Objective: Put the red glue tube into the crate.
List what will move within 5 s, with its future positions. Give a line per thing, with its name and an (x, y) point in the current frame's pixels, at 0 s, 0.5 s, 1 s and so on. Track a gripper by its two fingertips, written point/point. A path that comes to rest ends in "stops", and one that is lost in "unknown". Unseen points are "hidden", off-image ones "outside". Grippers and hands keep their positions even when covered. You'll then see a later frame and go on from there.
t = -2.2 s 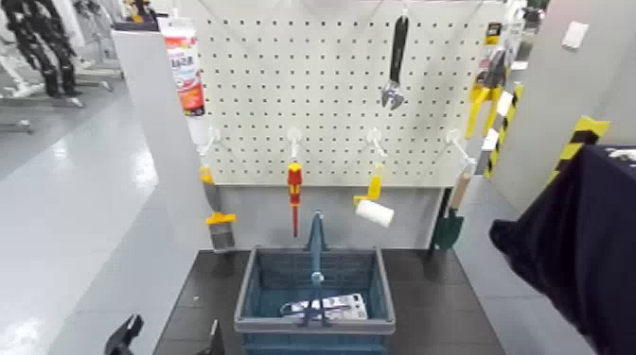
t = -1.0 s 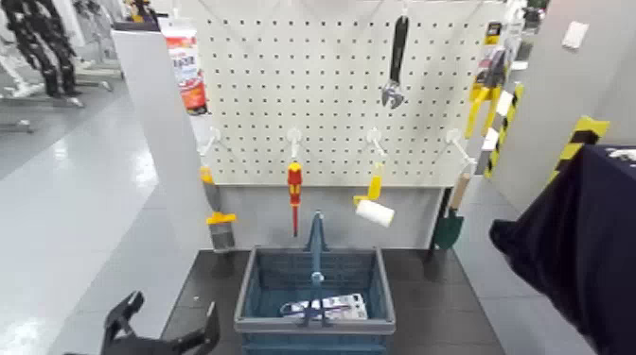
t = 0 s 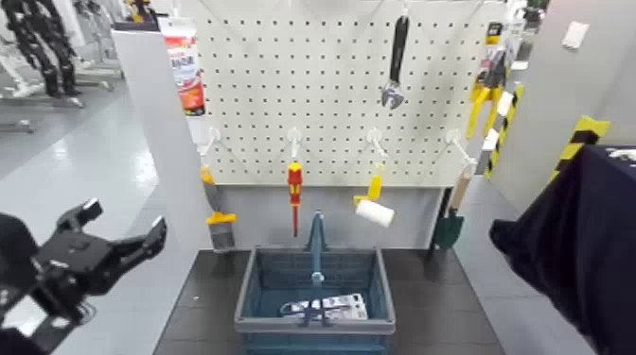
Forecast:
red and white glue tube: (188, 79) (188, 79) (188, 79) (188, 79) (188, 79) (188, 79) (188, 79) (194, 78) (199, 73) (206, 49) (228, 44)
robot's left gripper: (100, 208)/(163, 224) (104, 173)/(158, 189) (124, 141)/(171, 160) (139, 122)/(181, 142) (144, 101)/(184, 121) (161, 92)/(197, 112) (182, 84)/(214, 105) (205, 78)/(224, 92) (213, 74)/(217, 77) (209, 54)/(213, 56) (239, 25)/(243, 29)
robot's right gripper: outside outside outside outside outside/(474, 353) outside/(469, 351) stops

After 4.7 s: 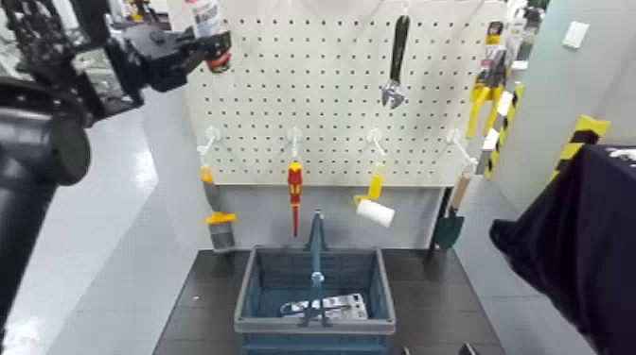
red and white glue tube: (212, 35) (239, 50) (267, 95) (286, 159) (292, 210) (285, 235) (277, 271) (270, 319) stops
robot's left gripper: (222, 35)/(226, 38) (247, 31)/(251, 34) (280, 95)/(284, 98) (297, 160)/(300, 162) (303, 211)/(306, 213) (295, 235)/(298, 236) (290, 244)/(293, 246) (280, 243)/(294, 250) (265, 240)/(294, 256) (253, 227)/(288, 247) (194, 234)/(250, 255)

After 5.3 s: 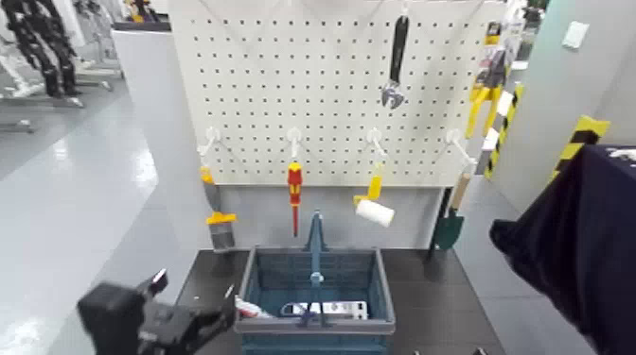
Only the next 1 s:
robot's left gripper: (164, 280)/(233, 294) outside outside

